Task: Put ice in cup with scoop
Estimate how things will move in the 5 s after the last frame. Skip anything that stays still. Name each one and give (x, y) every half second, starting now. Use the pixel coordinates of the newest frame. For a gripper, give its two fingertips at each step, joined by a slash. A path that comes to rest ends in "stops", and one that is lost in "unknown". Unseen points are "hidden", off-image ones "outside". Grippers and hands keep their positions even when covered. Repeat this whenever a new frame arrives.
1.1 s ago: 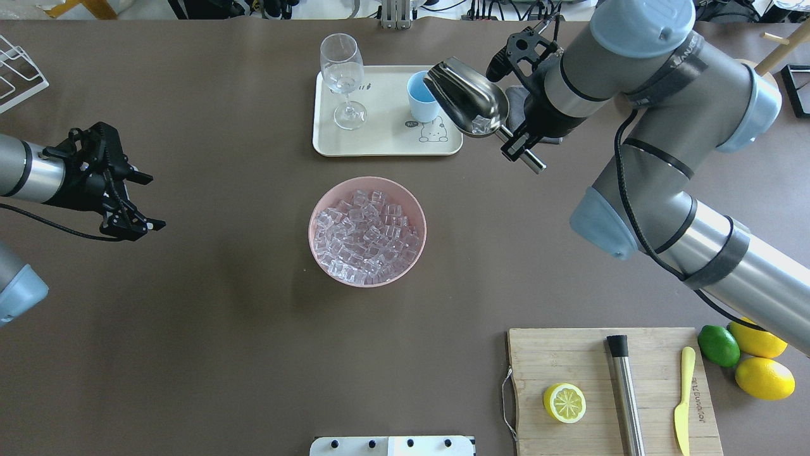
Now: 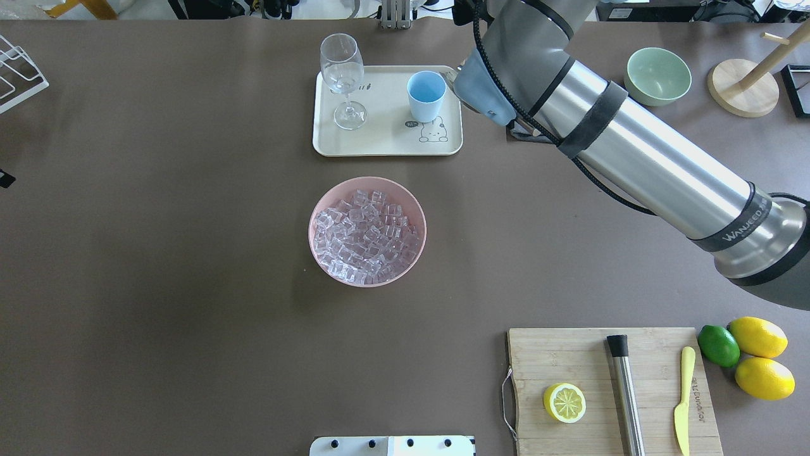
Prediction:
metal scoop: (487, 96) (479, 95) (471, 92) (474, 87) (511, 88) (588, 99) (658, 119) (668, 154) (648, 186) (630, 214) (630, 217)
robot's left gripper: outside/(11, 184) outside outside outside outside outside outside outside stops
robot's right gripper: (508, 128)/(518, 123) (505, 134)/(515, 128) (490, 120)/(501, 114) (489, 115)/(499, 108) (534, 115)/(545, 109) (619, 140)/(630, 134) (688, 175)/(701, 171) (677, 202)/(690, 203) (635, 244)/(647, 245) (629, 263)/(639, 263) (617, 260)/(642, 260)

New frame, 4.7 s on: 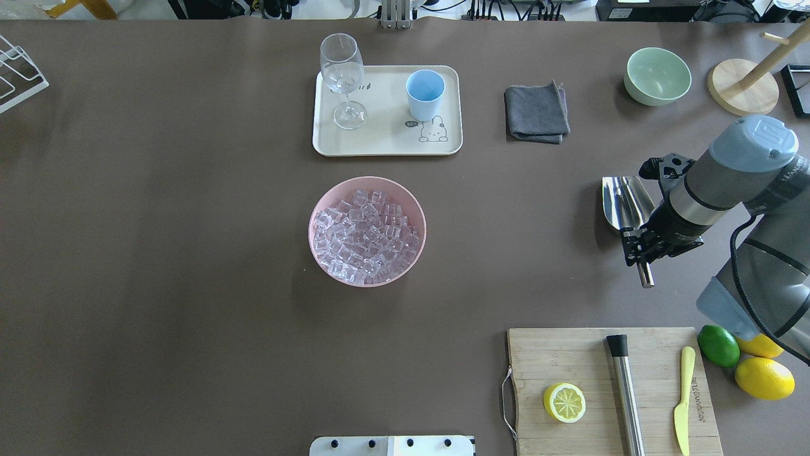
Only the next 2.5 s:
robot's right gripper: (627, 263)/(638, 263) (615, 253)/(650, 253) (667, 202)/(714, 201) outside outside outside

